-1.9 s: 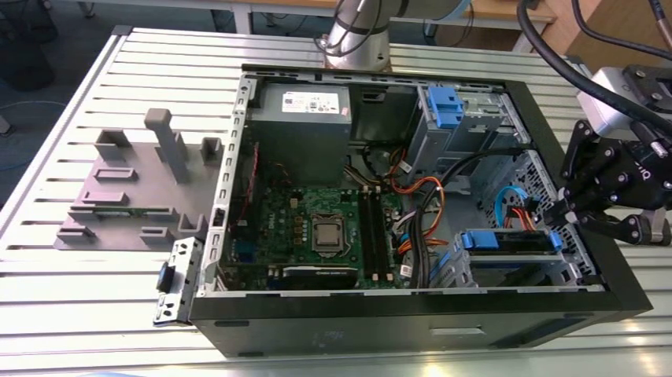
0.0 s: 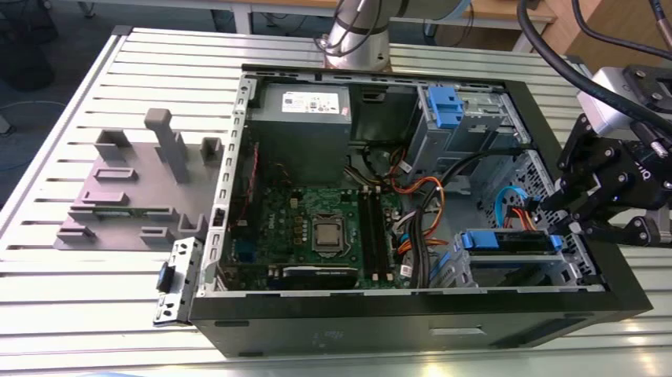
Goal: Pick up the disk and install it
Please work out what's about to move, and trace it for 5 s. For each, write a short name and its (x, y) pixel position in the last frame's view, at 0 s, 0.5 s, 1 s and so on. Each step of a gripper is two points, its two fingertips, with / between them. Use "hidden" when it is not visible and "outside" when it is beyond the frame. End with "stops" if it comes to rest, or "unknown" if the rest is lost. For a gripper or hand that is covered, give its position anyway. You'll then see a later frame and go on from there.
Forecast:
black two-finger gripper: (539, 207)/(551, 231) (540, 205)/(554, 232) (542, 203)/(556, 232) (544, 201)/(559, 232) (538, 198)/(552, 229) (533, 194)/(545, 226) (527, 191)/(539, 222) (523, 191)/(534, 221) (522, 191)/(533, 222) (522, 195)/(531, 218) (523, 199)/(529, 214)

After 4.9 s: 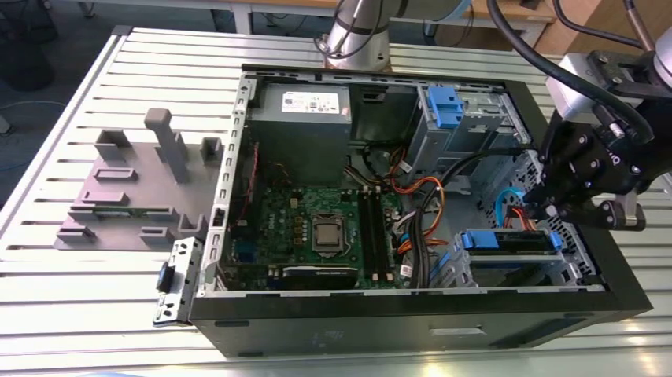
black two-finger gripper: (523, 199)/(529, 215) (523, 201)/(528, 213) (524, 202)/(528, 212) (523, 204)/(527, 213) (522, 207)/(525, 216) (521, 211)/(524, 219) (519, 213)/(523, 221) (519, 214)/(522, 223) stops

